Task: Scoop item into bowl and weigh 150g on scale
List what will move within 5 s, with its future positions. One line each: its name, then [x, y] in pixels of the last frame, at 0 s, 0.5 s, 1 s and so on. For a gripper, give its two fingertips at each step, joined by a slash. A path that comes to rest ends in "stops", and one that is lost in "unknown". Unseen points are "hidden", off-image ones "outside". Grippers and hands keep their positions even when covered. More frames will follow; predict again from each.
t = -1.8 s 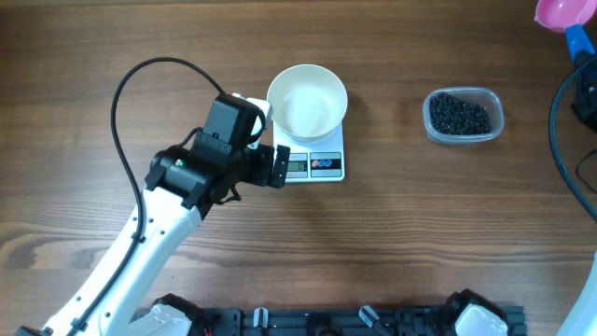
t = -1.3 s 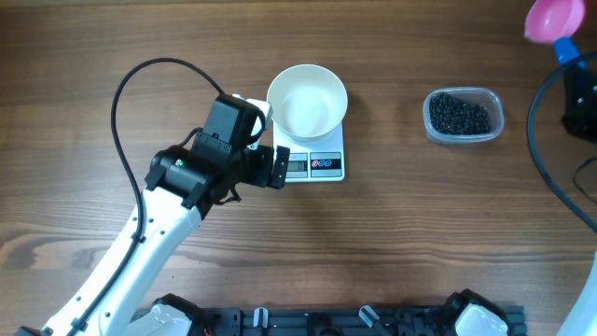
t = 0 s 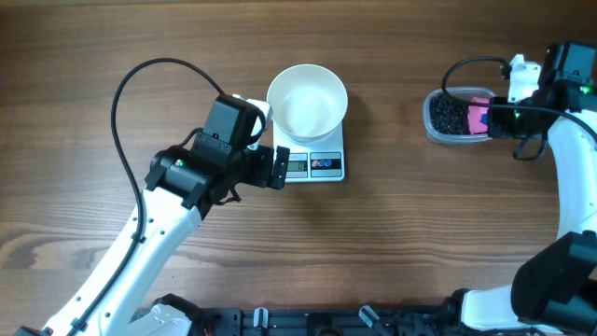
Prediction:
pink scoop with blue handle: [481, 116] [475, 119] [468, 118] [466, 119] [469, 118] [468, 117] [469, 116] [473, 115] [486, 115] [495, 107] [490, 87]
robot's right gripper: [492, 122]/[495, 122] [477, 130]/[479, 130] [473, 131]/[475, 131] [469, 134]/[471, 135] [475, 132]/[477, 133] [473, 135]/[475, 135] [479, 135]/[481, 136] [483, 135]/[484, 136] [504, 135]/[505, 137] [518, 132]/[518, 133] [522, 123]/[521, 124]

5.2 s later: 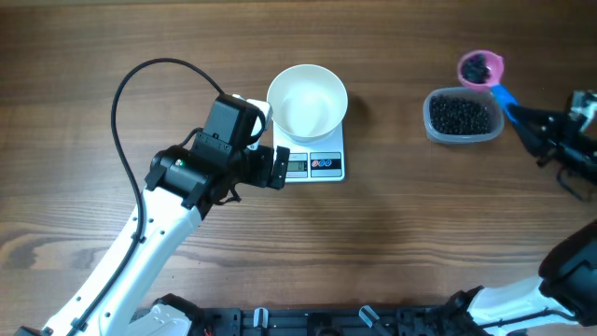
pink scoop with blue handle: [488, 79] [374, 80] [319, 76] [315, 73] [317, 77] [317, 77] [323, 67] [401, 68] [504, 93] [475, 107] [464, 112]
robot's right gripper: [511, 111]/[510, 112] [405, 100]/[404, 101] [348, 93]/[349, 93] [341, 93]/[342, 92] [341, 101]/[342, 99] [342, 104]/[344, 103] [343, 91]/[345, 90] [399, 56]/[402, 55] [495, 132]/[498, 132] [479, 129]/[481, 129] [459, 134]/[461, 134]

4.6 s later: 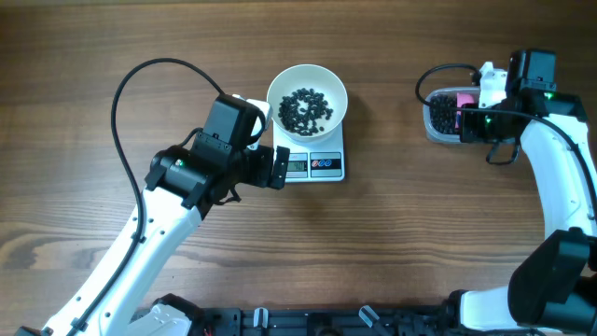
pink scoop with blue handle: [465, 110] [463, 113] [462, 117] [466, 116] [474, 113] [489, 104] [462, 80] [343, 85] [322, 73] stops
robot's right gripper: [464, 127]/[466, 127] [466, 134]/[468, 134] [475, 135]/[477, 135] [478, 136]/[479, 136] [494, 132]/[495, 133] [513, 130]/[513, 131] [497, 107]/[496, 109] [368, 102]/[368, 102] [345, 93]/[347, 93] [345, 104]/[347, 103] [342, 101]/[343, 99]

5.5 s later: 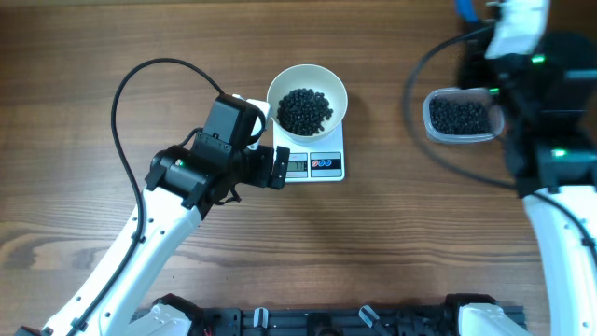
pink scoop with blue handle: [462, 2] [529, 2] [510, 53] [485, 105] [476, 113] [461, 115] [461, 119] [458, 116] [463, 114] [479, 100] [467, 80]
robot's right gripper: [470, 23]/[474, 23] [536, 12]/[540, 12] [481, 120]/[483, 120] [498, 122]/[501, 122] [477, 133]/[480, 133] [463, 138]/[465, 138] [472, 139]/[474, 139] [469, 135]/[471, 135] [482, 136]/[483, 137] [505, 132]/[505, 133] [494, 112]/[493, 113]

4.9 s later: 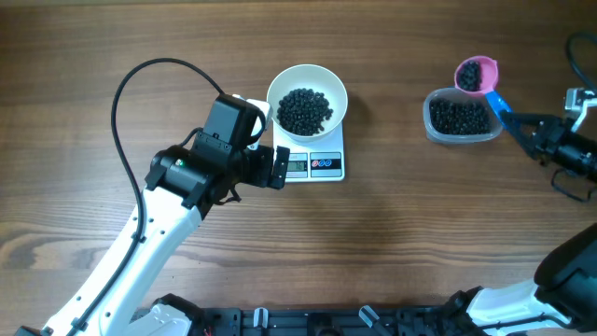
pink scoop with blue handle: [482, 83] [405, 70] [330, 82] [326, 70] [322, 71] [317, 55] hidden hidden hidden [489, 87] [483, 108]
robot's right gripper: [502, 117]/[502, 118] [432, 102]/[432, 102] [356, 102]/[358, 102] [350, 99]/[352, 98] [345, 103]/[346, 101] [339, 102]/[341, 100] [528, 25]/[530, 26] outside [541, 79]/[544, 80] [492, 111]/[495, 111] [498, 130]/[500, 130]

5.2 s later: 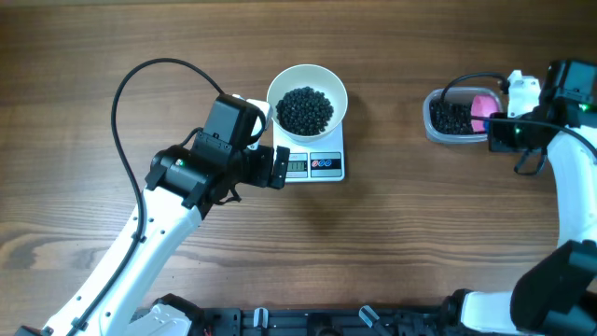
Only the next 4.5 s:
pink scoop with blue handle: [485, 115] [464, 114] [456, 119] [454, 120] [453, 118] [463, 112] [476, 105] [415, 87] [356, 74] [332, 65]
robot's right gripper: [493, 135]/[496, 135] [469, 138]/[471, 138] [458, 142]/[460, 142] [457, 143]/[459, 143] [467, 139]/[468, 139] [485, 137]/[487, 138] [497, 131]/[498, 132] [426, 115]/[426, 116] [356, 105]/[357, 105] [353, 92]/[355, 91]

